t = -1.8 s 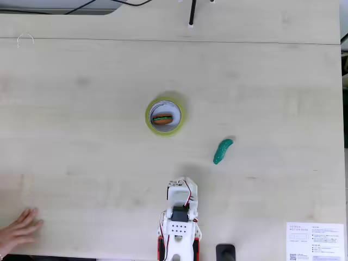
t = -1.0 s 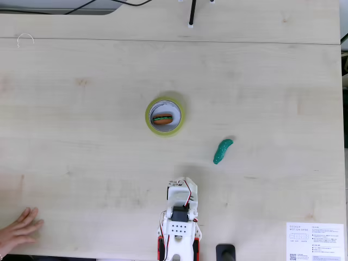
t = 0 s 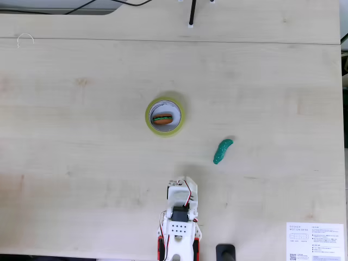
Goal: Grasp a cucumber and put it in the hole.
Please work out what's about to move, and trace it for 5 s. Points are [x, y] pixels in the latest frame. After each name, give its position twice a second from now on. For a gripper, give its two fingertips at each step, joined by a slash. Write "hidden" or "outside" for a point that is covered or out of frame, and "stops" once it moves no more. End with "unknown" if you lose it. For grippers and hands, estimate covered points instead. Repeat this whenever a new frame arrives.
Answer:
green toy cucumber: [222, 151] [222, 151] [222, 151] [222, 151] [222, 151] [222, 151] [220, 148] [219, 148] [208, 160] [207, 165] [207, 165]
gripper: [188, 181]/[188, 181] [192, 167]/[192, 167] [211, 140]/[210, 140] [229, 139]/[228, 138] [223, 155]/[202, 141] [224, 154]/[201, 137] [227, 152]/[207, 137] [228, 150]/[216, 142] [226, 154]/[223, 152] [228, 151]/[223, 148] [228, 159]/[216, 149]

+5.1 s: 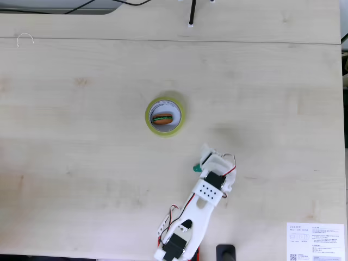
green toy cucumber: [207, 165] [207, 165] [207, 165] hidden hidden hidden hidden [223, 150] [196, 138] [179, 125] [168, 114]
gripper: [225, 164]/[212, 151] [211, 182]/[200, 165] [205, 186]/[194, 167] [209, 180]/[201, 163] [209, 178]/[206, 172] [209, 177]/[207, 173] [214, 170]/[212, 166] [218, 160]/[216, 156] [197, 149]/[194, 146] [179, 133]/[175, 131] [169, 119]/[165, 118]

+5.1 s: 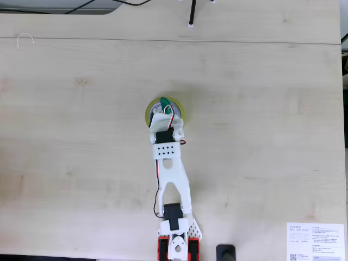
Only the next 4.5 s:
gripper: [169, 118]/[164, 117] [168, 118]/[148, 111] [169, 122]/[137, 110] [172, 121]/[146, 112] [183, 145]/[168, 138] [185, 161]/[178, 158] [188, 168]/[188, 168] [187, 179]/[187, 179] [187, 183]/[187, 183] [187, 183]/[187, 183]

